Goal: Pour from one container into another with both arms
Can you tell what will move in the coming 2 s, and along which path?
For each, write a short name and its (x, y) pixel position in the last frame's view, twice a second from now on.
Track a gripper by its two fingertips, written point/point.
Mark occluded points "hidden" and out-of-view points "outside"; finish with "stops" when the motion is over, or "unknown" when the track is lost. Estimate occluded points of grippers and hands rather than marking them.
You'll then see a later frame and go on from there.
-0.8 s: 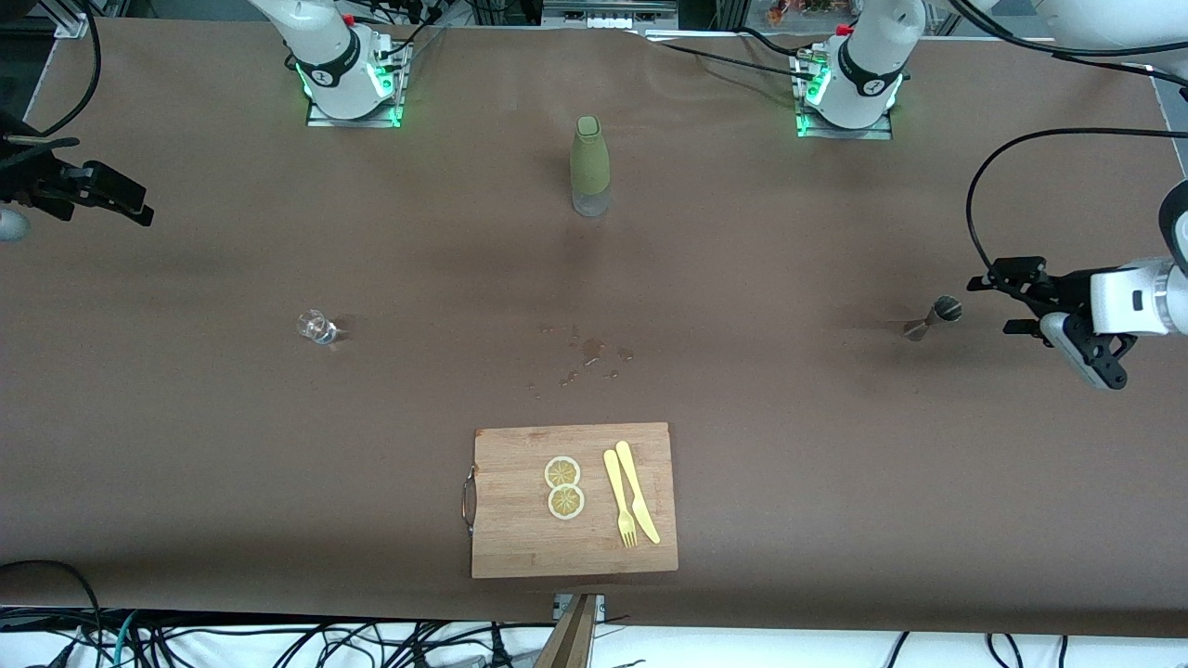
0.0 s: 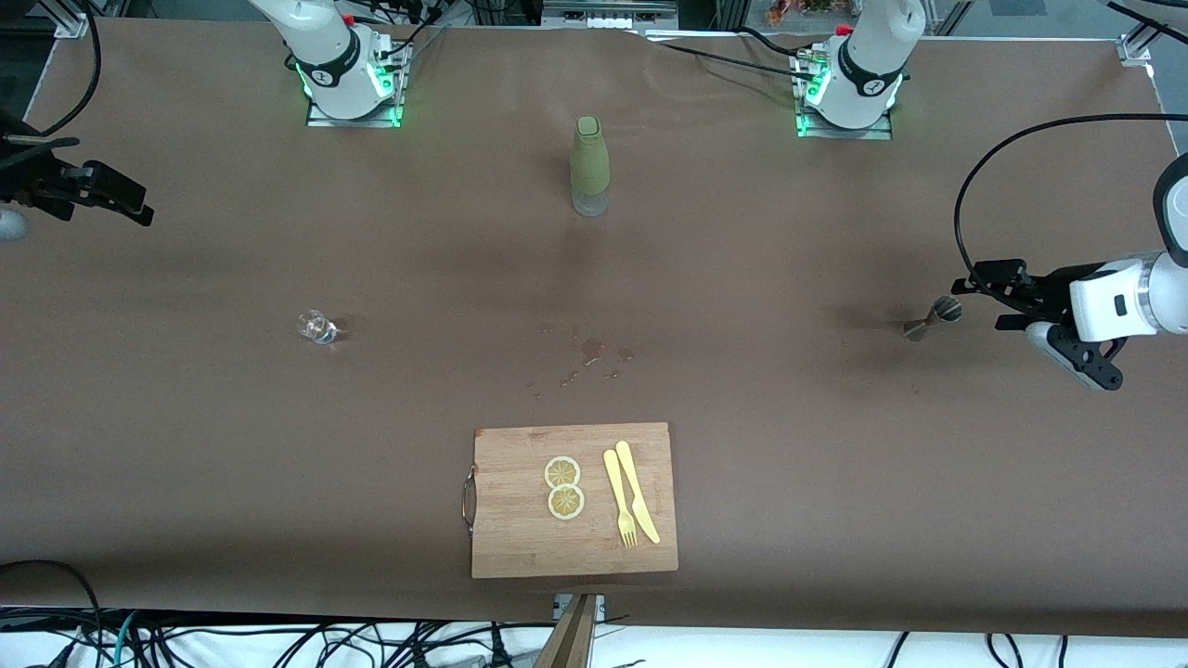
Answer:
robot's left gripper: (955, 288)/(995, 320) (953, 279)/(1005, 302) (953, 262)/(1014, 274) (994, 215)/(1062, 224) (975, 202)/(1045, 207)

